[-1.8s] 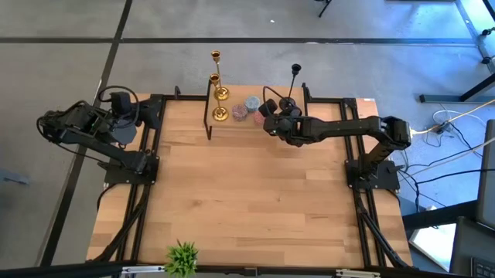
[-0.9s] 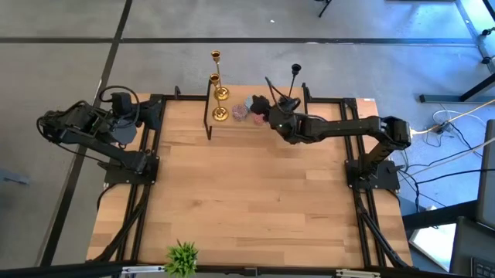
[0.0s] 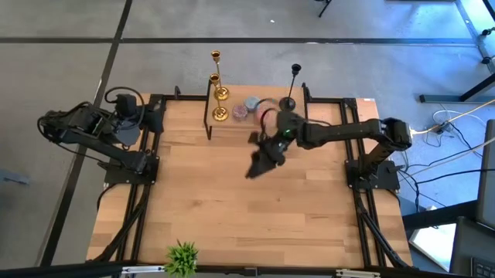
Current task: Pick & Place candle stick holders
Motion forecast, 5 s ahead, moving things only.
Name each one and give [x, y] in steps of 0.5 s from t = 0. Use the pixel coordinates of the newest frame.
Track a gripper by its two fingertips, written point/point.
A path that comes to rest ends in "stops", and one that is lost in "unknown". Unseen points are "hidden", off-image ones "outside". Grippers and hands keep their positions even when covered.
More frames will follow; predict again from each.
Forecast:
robot's left gripper: [156, 104]/[167, 108] [160, 106]/[171, 110] [163, 107]/[174, 111] stops
robot's right gripper: [249, 174]/[243, 173] [269, 181]/[274, 176] [267, 155]/[267, 155] [266, 138]/[266, 138] [265, 127]/[265, 127] [267, 123]/[267, 123] [267, 120]/[267, 120] [264, 124]/[264, 124] [267, 124]/[267, 124] [266, 121]/[266, 121] [263, 120]/[263, 120]

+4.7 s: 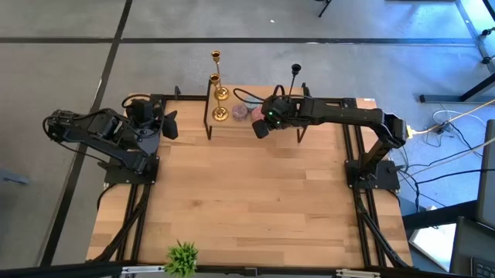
robot's right gripper: [265, 121]/[265, 121] [262, 120]/[262, 120] [260, 119]/[260, 119] [265, 121]/[265, 121] [268, 119]/[268, 119] [267, 117]/[267, 117] [264, 116]/[264, 116] [263, 117]/[263, 117] [269, 114]/[269, 114] stops

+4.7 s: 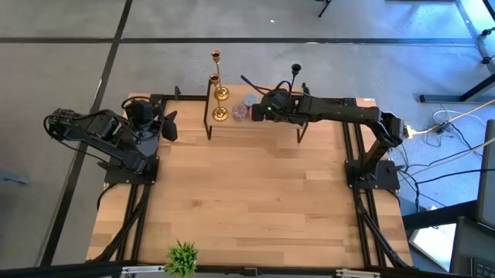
robot's right gripper: [266, 111]/[266, 111] [266, 112]/[266, 112] [264, 112]/[264, 112] [256, 120]/[256, 120] [252, 142]/[252, 142] [255, 160]/[255, 160] [261, 130]/[261, 130] [255, 130]/[255, 130] [257, 123]/[257, 123] [257, 121]/[257, 121] [252, 125]/[252, 125]

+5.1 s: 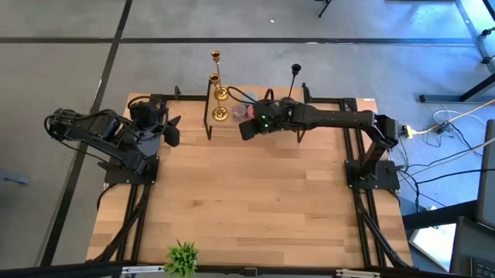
robot's left gripper: [169, 109]/[181, 117] [169, 108]/[180, 116] [170, 110]/[181, 117] [197, 133]/[204, 144] [230, 142]/[230, 142] [237, 132]/[237, 132] [234, 122]/[234, 122] [236, 119]/[236, 119] [237, 118]/[237, 118] [237, 117]/[237, 117] [241, 121]/[241, 121]
robot's right gripper: [248, 126]/[248, 126] [242, 121]/[242, 121] [236, 125]/[236, 125] [242, 132]/[242, 132] [284, 138]/[284, 138] [300, 142]/[300, 142] [309, 141]/[309, 141] stops

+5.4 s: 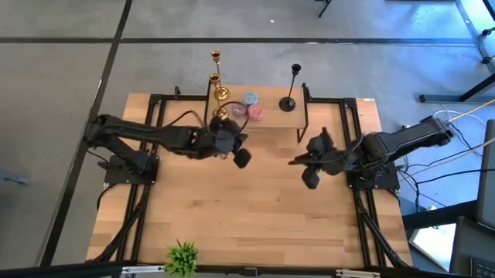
robot's left gripper: [248, 136]/[248, 136] [219, 150]/[219, 150] [232, 159]/[232, 159] [255, 157]/[255, 157] [266, 152]/[266, 152] [265, 152]/[265, 152] [265, 152]/[265, 152] [265, 156]/[265, 156] [263, 158]/[263, 158] [264, 156]/[264, 156] [277, 168]/[277, 168]
robot's right gripper: [297, 158]/[297, 158] [286, 176]/[286, 176] [299, 186]/[299, 186] [326, 178]/[326, 178] [335, 177]/[335, 177] [326, 191]/[326, 191] [319, 187]/[319, 187] [314, 176]/[314, 176] [312, 167]/[312, 167] [310, 158]/[310, 158] [309, 158]/[309, 158]

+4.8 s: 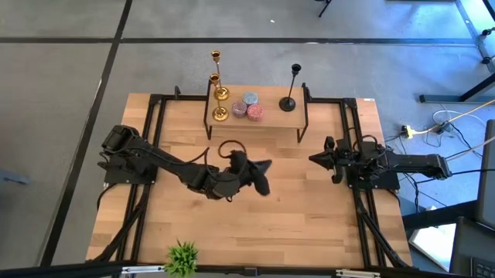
robot's left gripper: [271, 160]/[271, 160] [277, 176]/[277, 176] [236, 173]/[236, 173] [209, 169]/[209, 169] [198, 168]/[198, 168] [192, 164]/[192, 164] [194, 169]/[194, 169] [197, 162]/[197, 162] stops

